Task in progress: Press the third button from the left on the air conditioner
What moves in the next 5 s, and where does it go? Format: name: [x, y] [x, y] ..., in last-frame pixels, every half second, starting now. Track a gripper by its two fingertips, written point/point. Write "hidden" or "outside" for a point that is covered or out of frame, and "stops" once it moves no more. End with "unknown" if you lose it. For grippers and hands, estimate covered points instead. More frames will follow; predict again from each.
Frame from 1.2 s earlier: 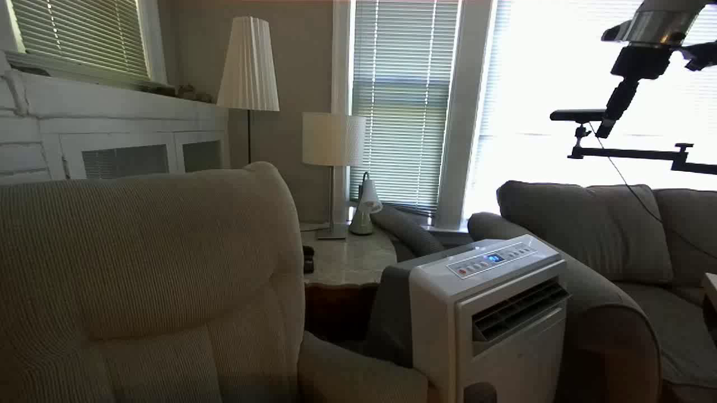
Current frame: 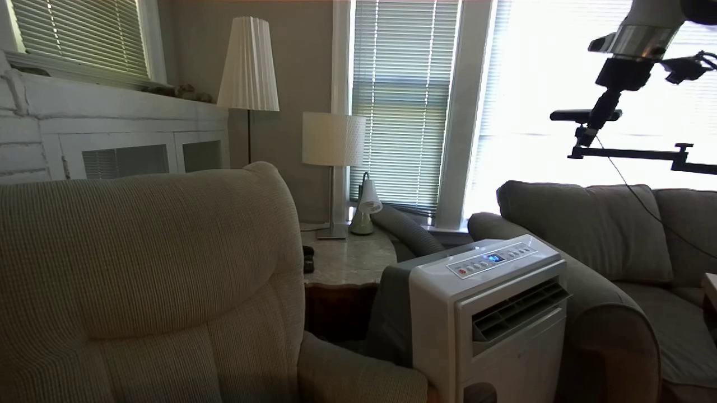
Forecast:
gripper: [588, 139]/[584, 145] [560, 160]/[558, 167] [534, 175]/[533, 185] [516, 188]/[516, 200] [516, 188]/[515, 200] [510, 198]/[510, 209] [496, 216]/[496, 222] [485, 236]/[485, 236] [480, 245]/[480, 245] [481, 256]/[481, 256] [485, 262]/[485, 262]

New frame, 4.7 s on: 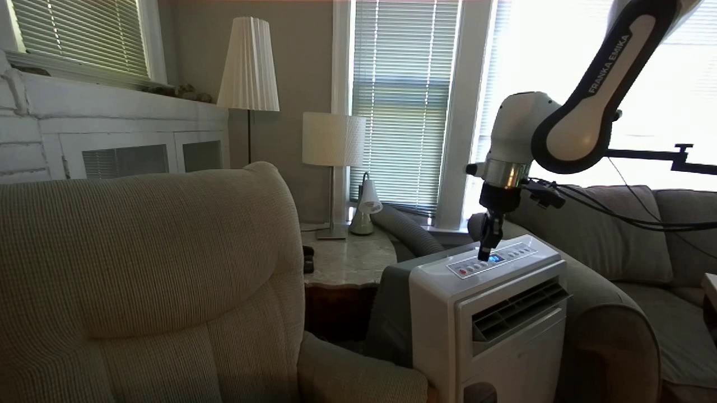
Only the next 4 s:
gripper: [483, 260]/[483, 260] [485, 262]/[485, 262] [482, 263]/[482, 263] [481, 264]/[481, 265] [479, 265]/[479, 266] [476, 265]/[476, 265] [481, 244]/[483, 248] [511, 210]/[515, 217] [517, 185]/[512, 194]

